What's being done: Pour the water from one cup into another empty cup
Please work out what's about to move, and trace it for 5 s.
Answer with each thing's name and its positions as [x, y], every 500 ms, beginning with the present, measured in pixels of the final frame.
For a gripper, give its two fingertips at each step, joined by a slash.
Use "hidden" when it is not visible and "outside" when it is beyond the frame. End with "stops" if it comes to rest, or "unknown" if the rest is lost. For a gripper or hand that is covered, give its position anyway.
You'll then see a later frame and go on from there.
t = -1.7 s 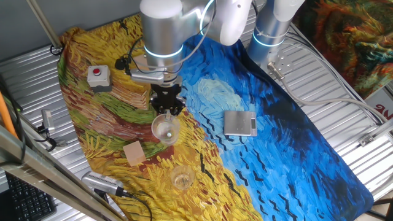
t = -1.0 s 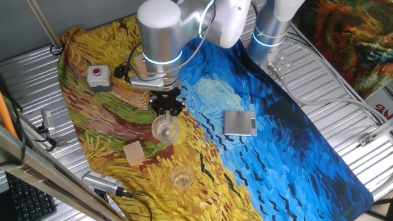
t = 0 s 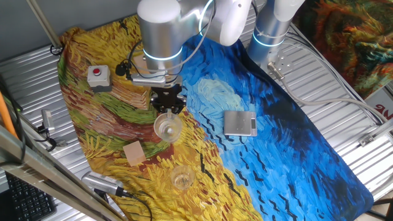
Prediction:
clear plastic cup with handle: [168, 128] [173, 126] [177, 125] [181, 127] [183, 132] [184, 136] [184, 141] [184, 143] [184, 145] [184, 148] [184, 149]
gripper: [173, 118]/[168, 118] [176, 115]/[172, 115] [180, 113]/[176, 113] [184, 117]/[180, 117] [187, 122]/[182, 122] [188, 126]/[184, 126] [189, 130]/[185, 129] [189, 132]/[185, 131] stops

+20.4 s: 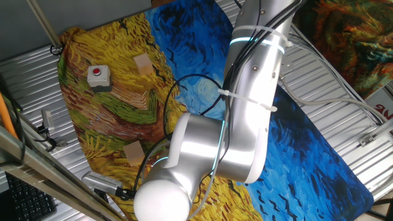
clear plastic cup with handle: hidden hidden hidden hidden [189, 148] [186, 141] [183, 131] [182, 129] [182, 129] [182, 131] [182, 132]
gripper: [193, 137]/[188, 136] [193, 137]/[188, 136] [193, 139]/[188, 137] [195, 136]/[190, 134] [197, 131]/[192, 130] [192, 125]/[188, 124] [189, 119]/[185, 118] [187, 118]/[183, 117] [187, 120]/[183, 119] [186, 122]/[182, 122] [187, 124]/[183, 123]

